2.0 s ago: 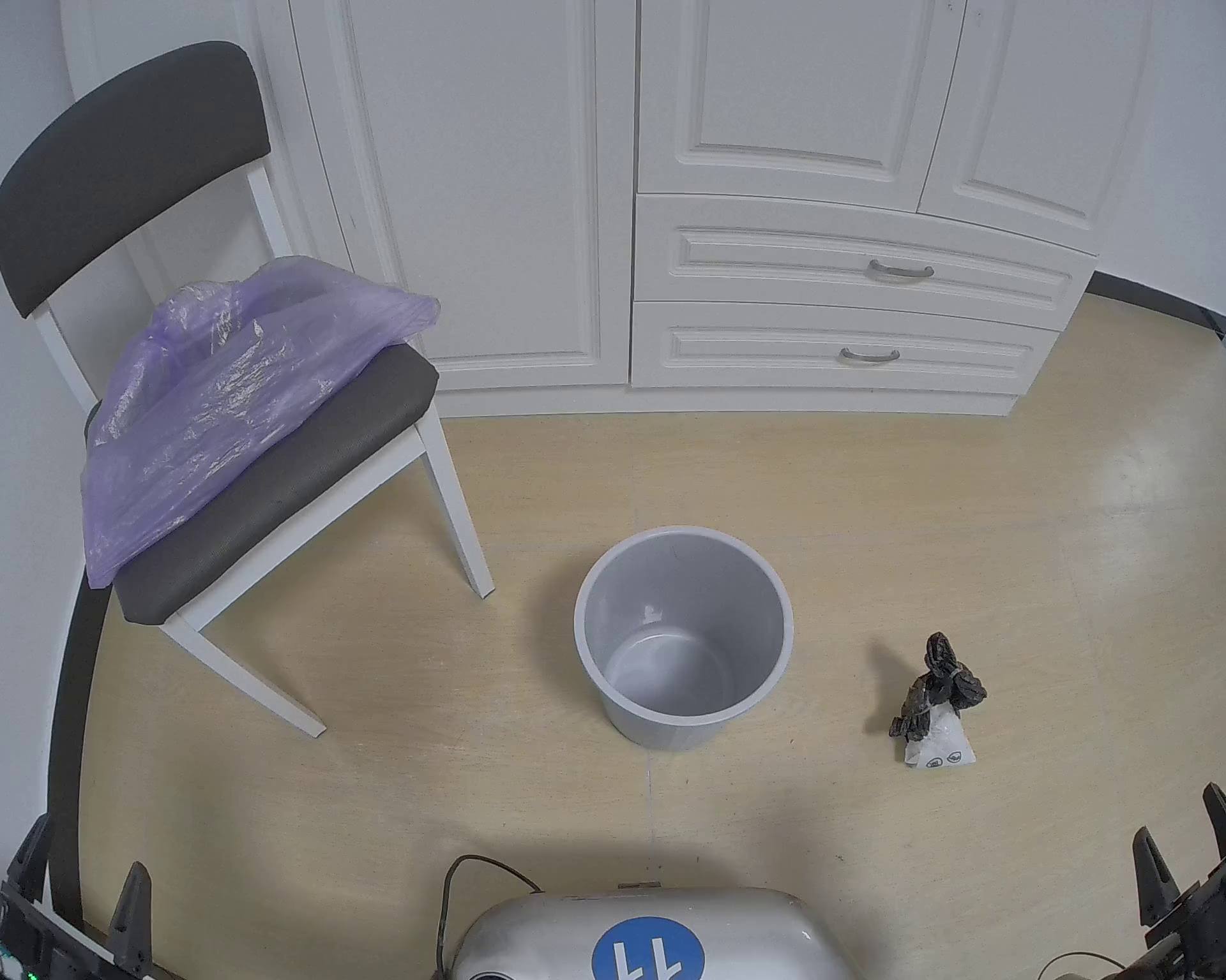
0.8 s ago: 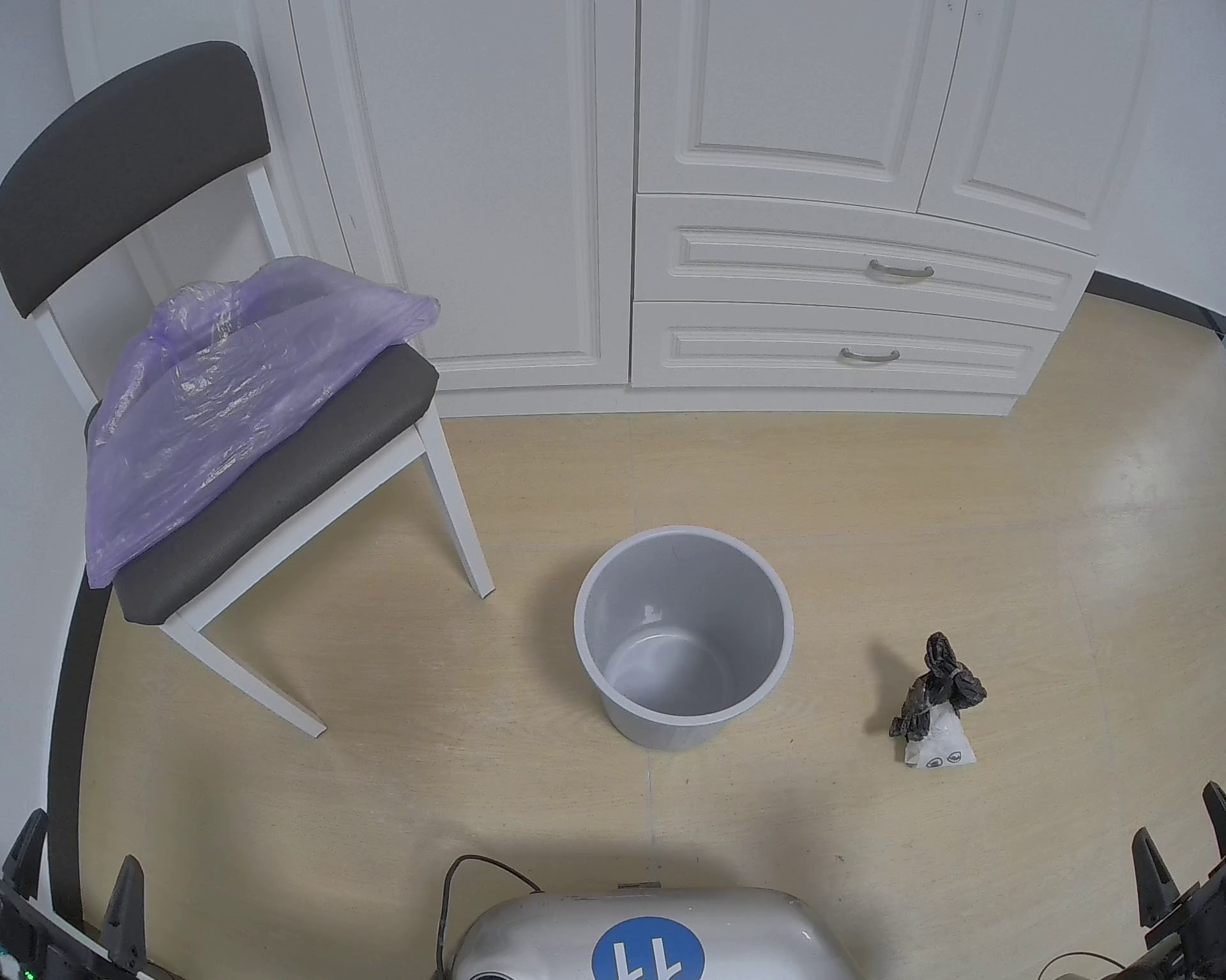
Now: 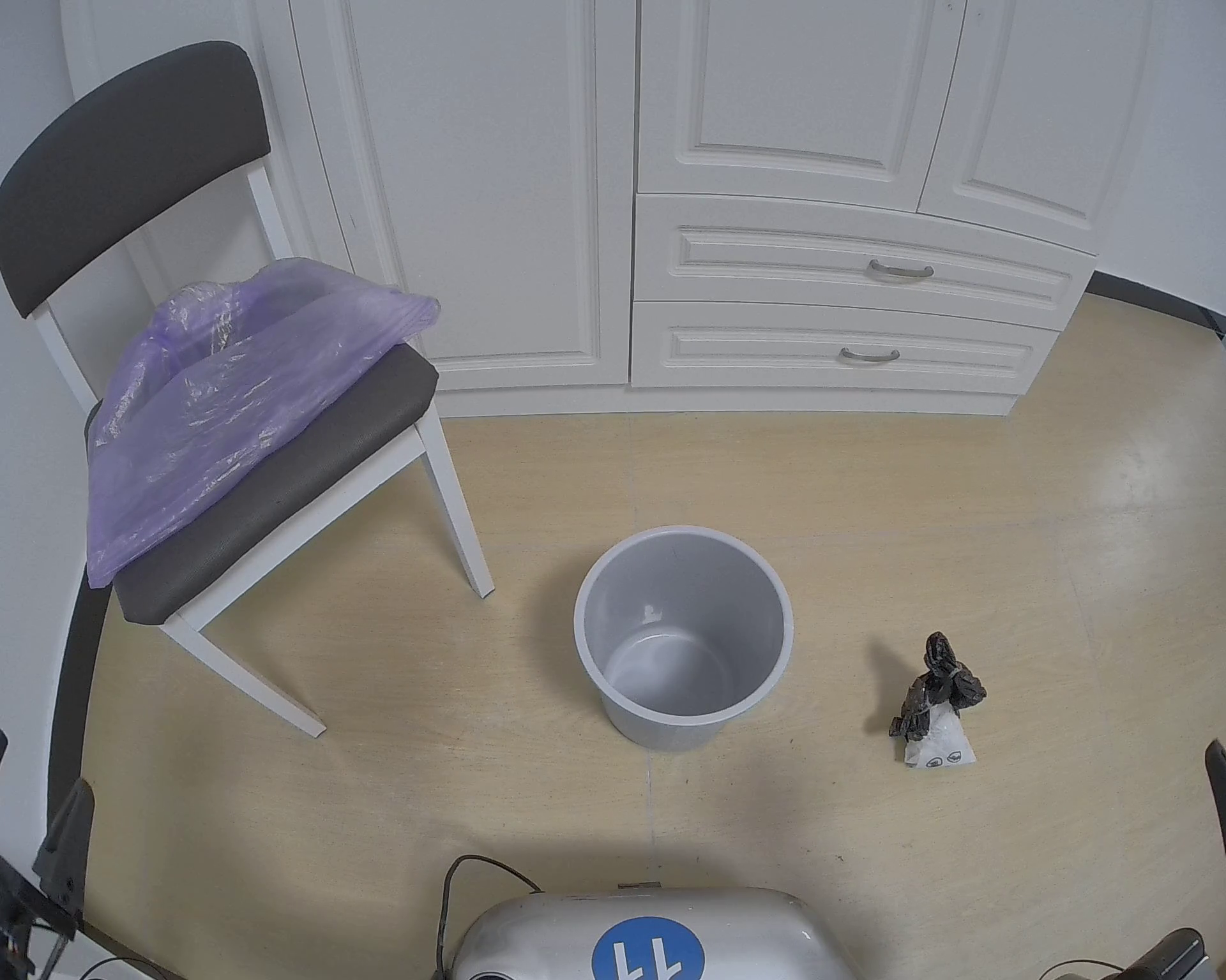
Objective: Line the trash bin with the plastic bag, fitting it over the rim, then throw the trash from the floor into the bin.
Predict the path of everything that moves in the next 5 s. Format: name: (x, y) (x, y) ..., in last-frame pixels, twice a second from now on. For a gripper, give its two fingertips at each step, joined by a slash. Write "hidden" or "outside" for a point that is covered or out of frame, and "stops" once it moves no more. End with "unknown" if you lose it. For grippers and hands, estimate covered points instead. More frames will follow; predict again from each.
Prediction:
robot's left gripper: (7, 740)/(88, 788) outside/(89, 591) (16, 543)/(105, 586) (34, 560)/(115, 598) (64, 519)/(143, 547) (71, 495)/(150, 517) (44, 486)/(121, 494) (50, 532)/(127, 544) (53, 550)/(133, 571) (54, 525)/(134, 553) (59, 529)/(138, 556)
robot's right gripper: (1213, 745)/outside (1188, 523)/outside (1133, 455)/(1186, 467) (1099, 453)/(1159, 468) (1122, 425)/(1179, 450) (1140, 405)/(1193, 437) (1145, 400)/(1197, 433) (1140, 410)/(1191, 440) (1135, 424)/(1186, 451) (1131, 433)/(1183, 458) (1129, 434)/(1180, 458)

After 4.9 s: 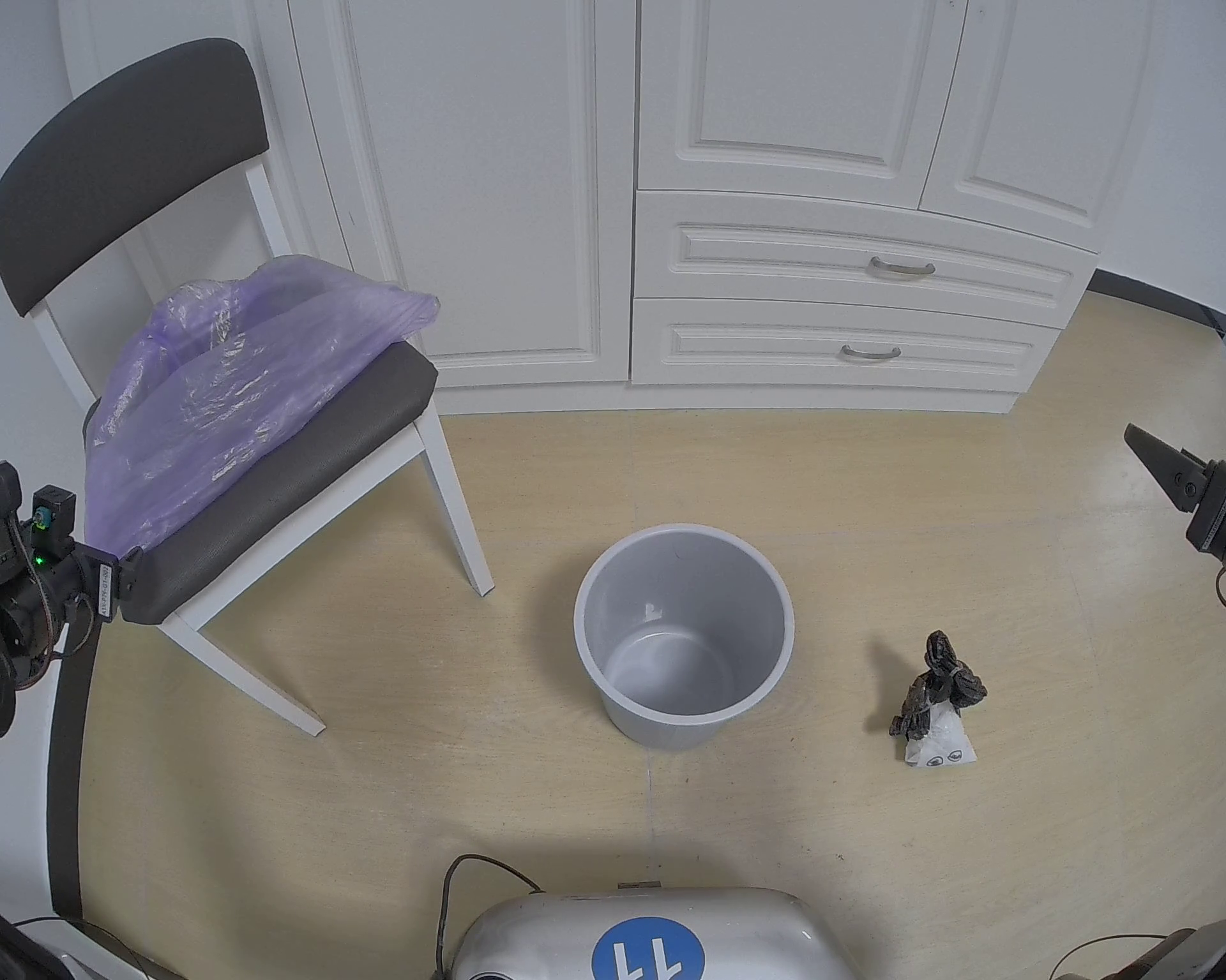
purple plastic bag: (230, 390) (230, 389) (234, 383) (233, 381) (233, 377) (243, 367) (242, 367) (241, 367) (241, 367) (239, 365) (232, 359)
robot's left gripper: (58, 529)/(137, 557) (61, 500)/(137, 523) (52, 469)/(128, 480) (50, 530)/(123, 542) (46, 497)/(120, 503) (98, 456)/(176, 455) (74, 411)/(150, 405) (145, 440)/(234, 448) (172, 446)/(260, 464) (161, 430)/(246, 446) (128, 400)/(211, 413)

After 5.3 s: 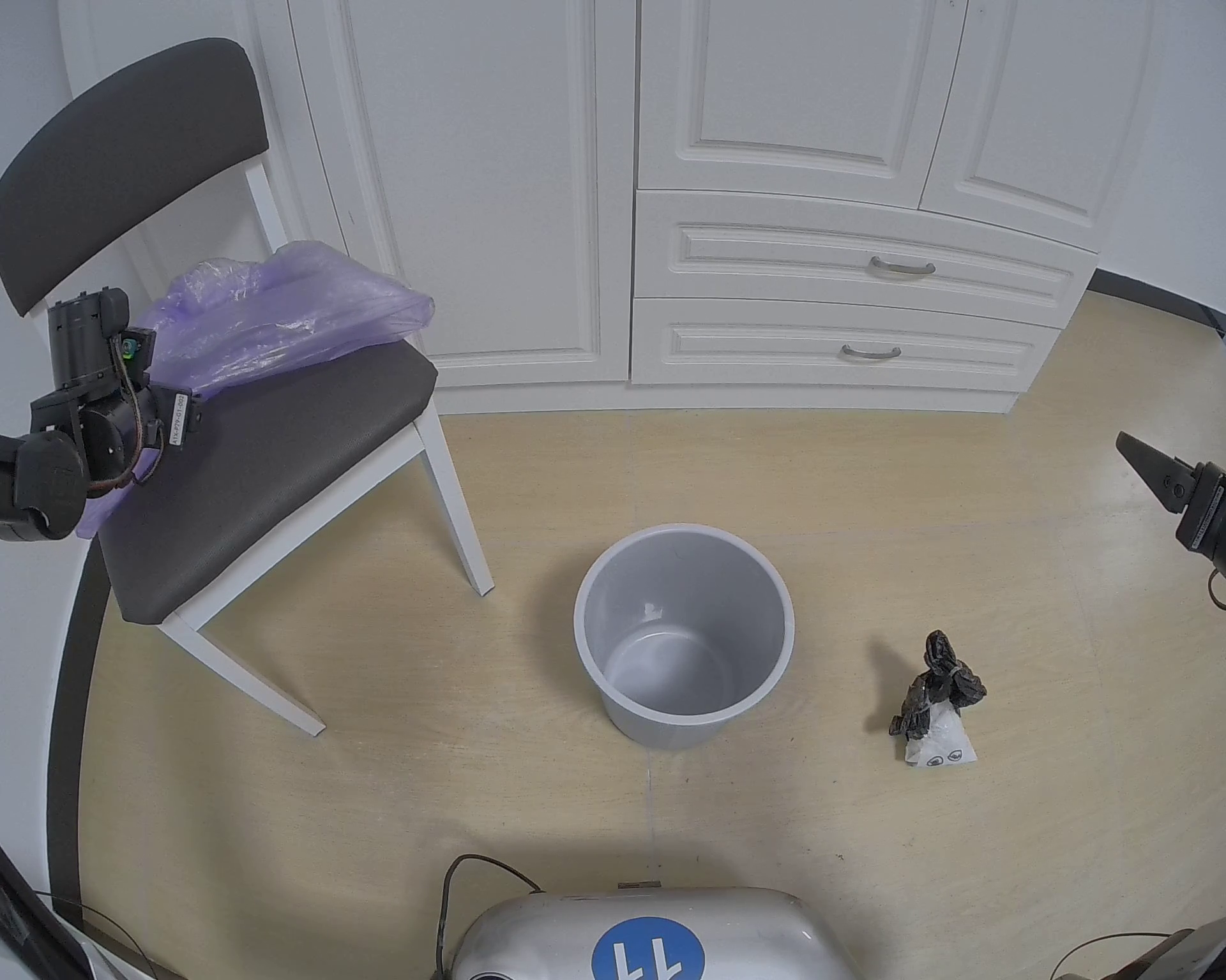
purple plastic bag: (226, 354) (224, 354) (222, 356) (226, 362) (228, 366) (228, 366) (229, 367) (230, 367) (231, 369) (253, 377) (322, 374)
robot's left gripper: (111, 391)/(193, 405) (105, 399)/(186, 412) (106, 408)/(186, 421) (127, 429)/(208, 446) (137, 417)/(219, 431) (130, 395)/(212, 406) (153, 395)/(236, 415) (168, 383)/(251, 403) (216, 402)/(221, 403) (246, 358)/(251, 358) (371, 264)/(377, 263)
robot's right gripper: (1122, 441)/(1175, 465) (1125, 439)/(1176, 464) (1127, 439)/(1178, 464) (1128, 439)/(1178, 464) (1130, 440)/(1180, 465) (1128, 441)/(1178, 466) (1128, 441)/(1178, 465) (1128, 441)/(1178, 466) (1129, 440)/(1178, 465) (1111, 438)/(1161, 461) (1022, 484)/(1076, 498)

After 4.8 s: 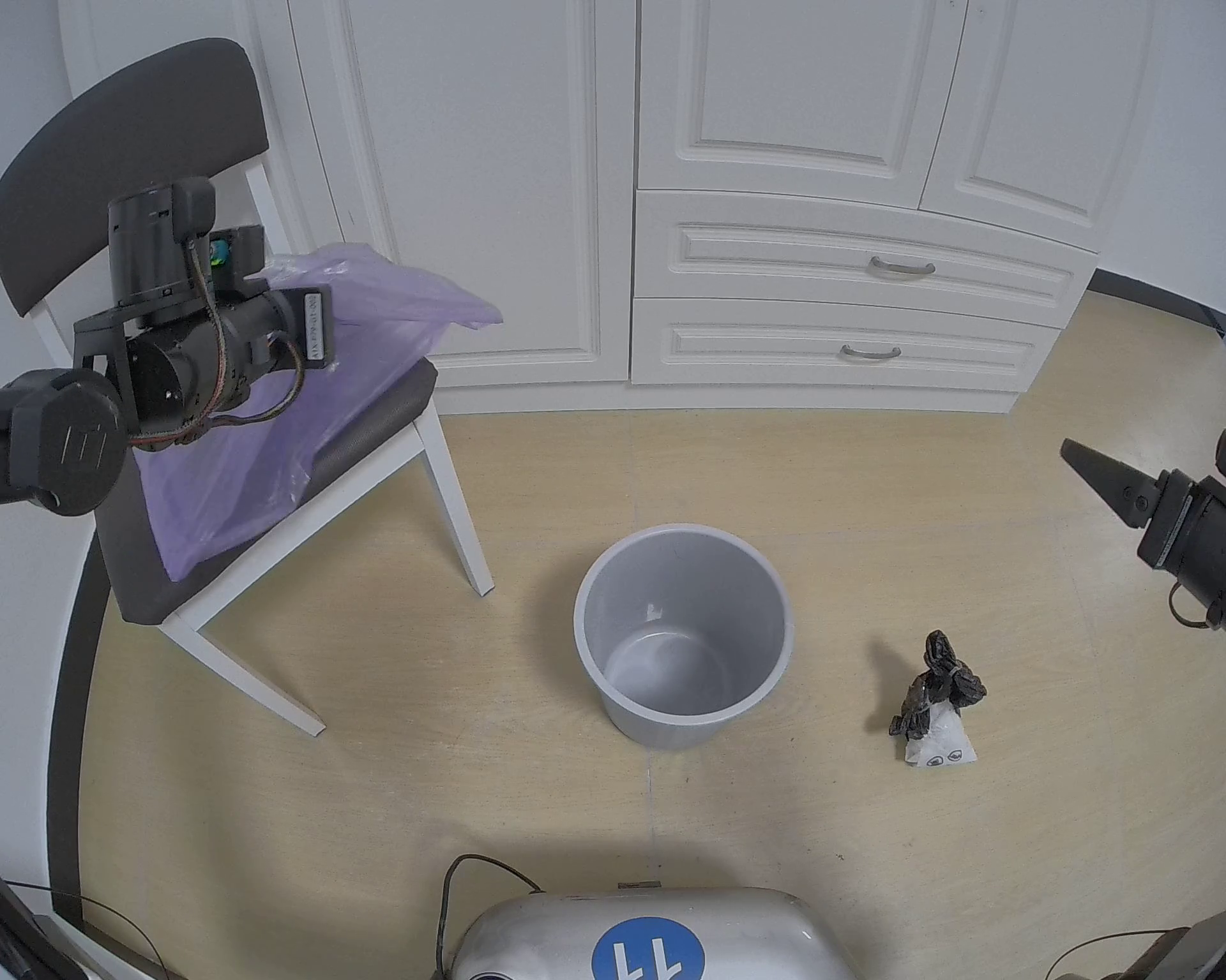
purple plastic bag: (284, 385) (379, 357) (475, 329) (555, 319) (574, 381) (592, 444) (579, 474) (574, 464) (559, 439) (561, 418) (587, 418)
robot's left gripper: (310, 308)/(316, 307) (449, 183)/(457, 180) (500, 65)/(508, 58) (441, 65)/(449, 55) (473, 20)/(481, 1) (616, 130)/(629, 112) (568, 145)/(578, 130) (565, 141)/(576, 126) (533, 78)/(542, 62) (547, 76)/(557, 60) (579, 96)/(588, 81)
robot's right gripper: (1065, 450)/(1118, 472) (950, 563)/(1009, 561) (804, 647)/(877, 644) (706, 594)/(781, 622) (667, 586)/(733, 628) (673, 594)/(729, 630) (702, 678)/(705, 679) (679, 681)/(744, 690) (658, 728)/(734, 730) (659, 733)/(698, 736) (689, 706)/(693, 706)

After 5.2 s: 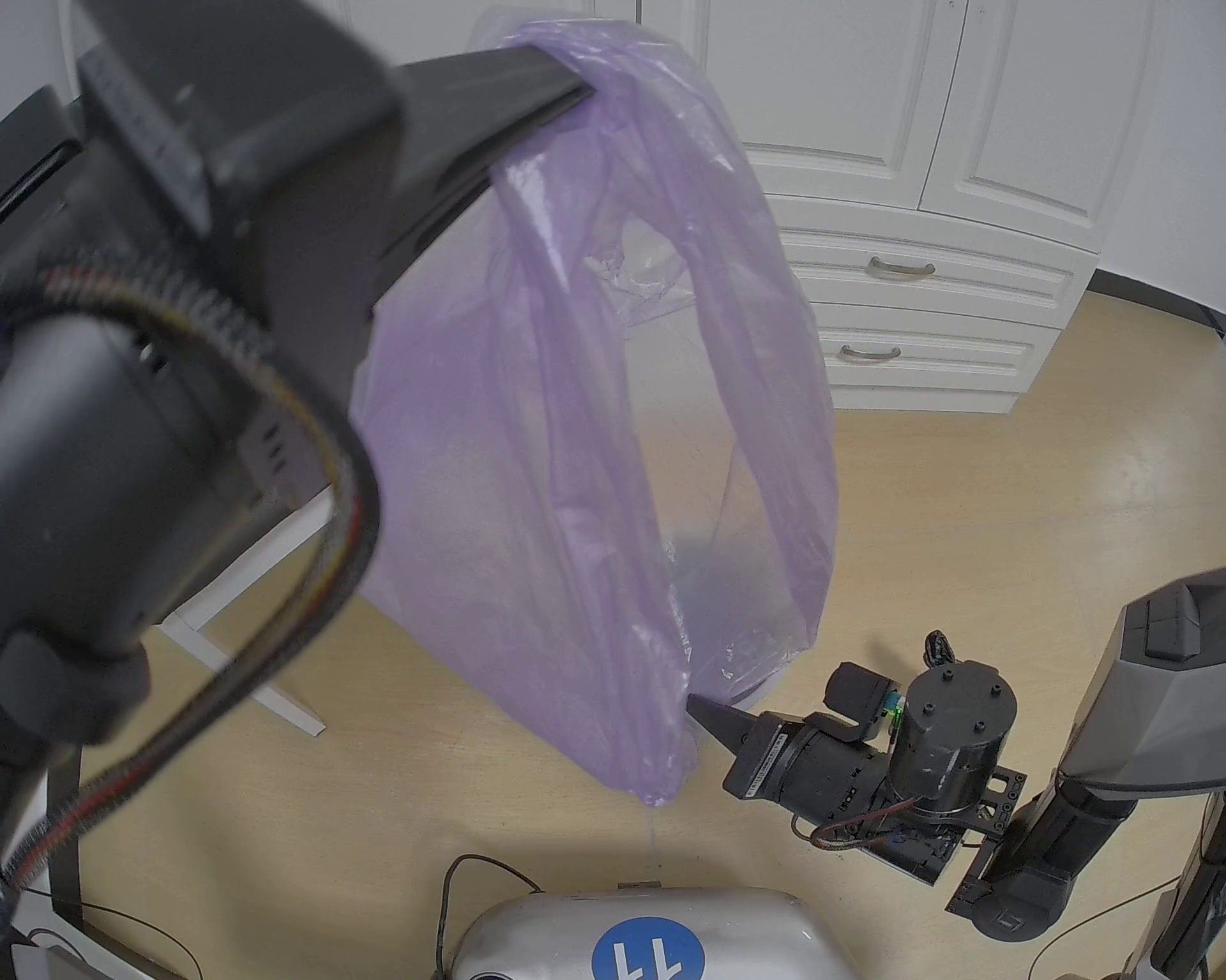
purple plastic bag: (600, 421) (600, 429) (588, 467) (631, 487) (715, 545) (760, 553) (786, 552) (777, 570) (747, 575) (701, 559) (684, 603)
robot's left gripper: (581, 99)/(591, 84) (586, 94)/(596, 79) (603, 102)/(613, 87) (625, 155)/(637, 141) (635, 413)/(646, 410) (606, 500)/(615, 499) (612, 521)/(620, 520) (615, 541)/(622, 541) (608, 547)/(614, 546) (551, 553)/(557, 551) (543, 620)/(548, 619)
robot's right gripper: (691, 703)/(695, 703) (650, 683)/(725, 700) (667, 703)/(706, 710) (709, 708)/(713, 708) (808, 636)/(812, 637) (903, 537)/(906, 539) (905, 532)/(909, 535) (883, 563)/(887, 565) (837, 567)/(841, 569) (788, 539)/(792, 541) (763, 558)/(767, 560)

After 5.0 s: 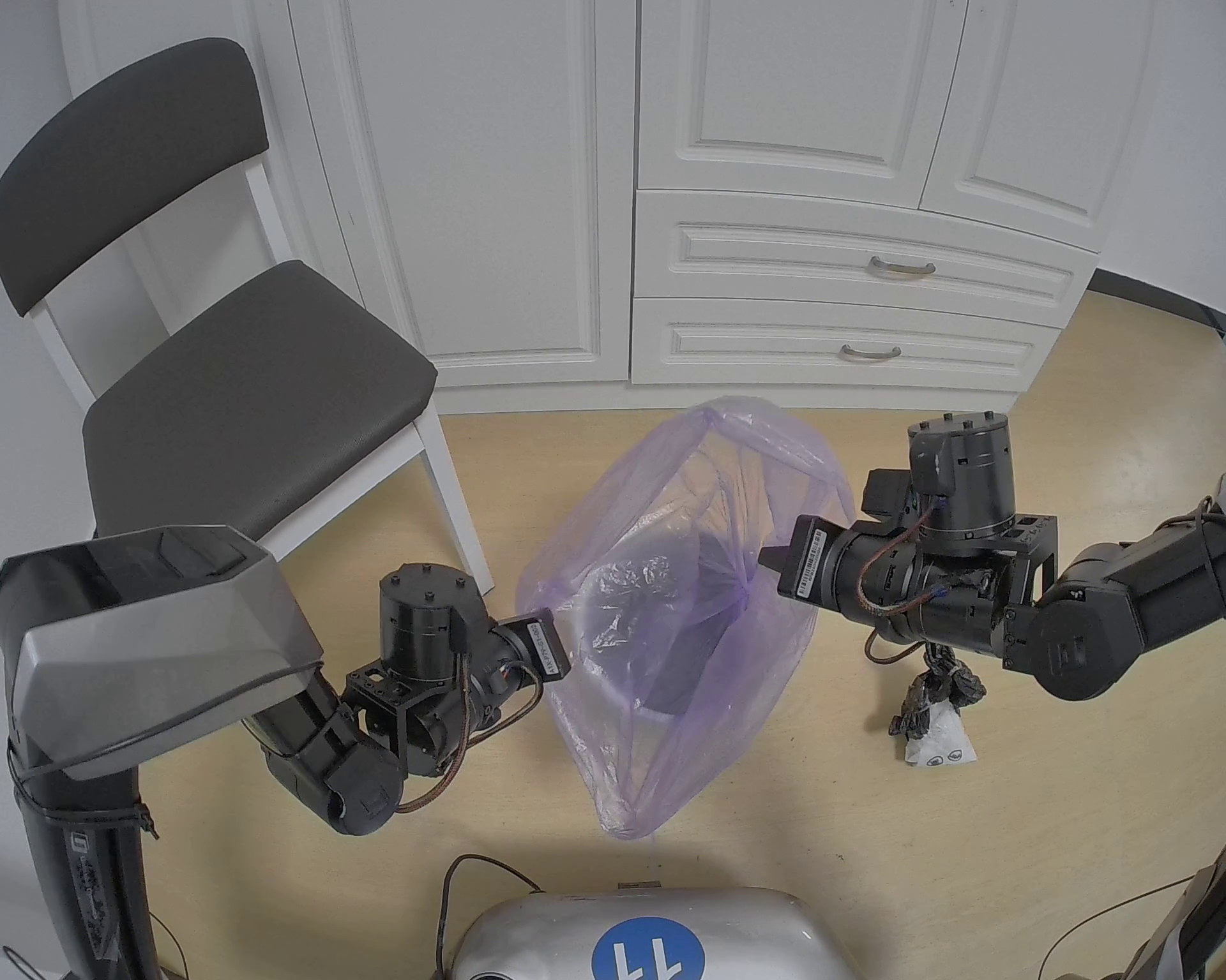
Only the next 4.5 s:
purple plastic bag: (684, 603) (686, 605) (688, 606) (691, 603) (695, 603) (693, 605) (693, 610) (693, 612) (698, 616) (703, 620)
robot's left gripper: (543, 620)/(548, 619) (500, 645)/(587, 626) (510, 652)/(594, 638) (520, 646)/(585, 633) (549, 630)/(553, 629) (523, 658)/(583, 647) (540, 644)/(609, 633) (572, 639)/(575, 638) (551, 595)/(555, 594) (561, 595)/(566, 595)
robot's right gripper: (763, 558)/(767, 560) (754, 567)/(758, 569) (757, 560)/(762, 562) (758, 556)/(762, 557) (759, 555)/(763, 557) (764, 553)/(768, 554) (757, 554)/(761, 556) (755, 556)/(760, 558) (771, 553)/(775, 554) (837, 605)/(842, 604)

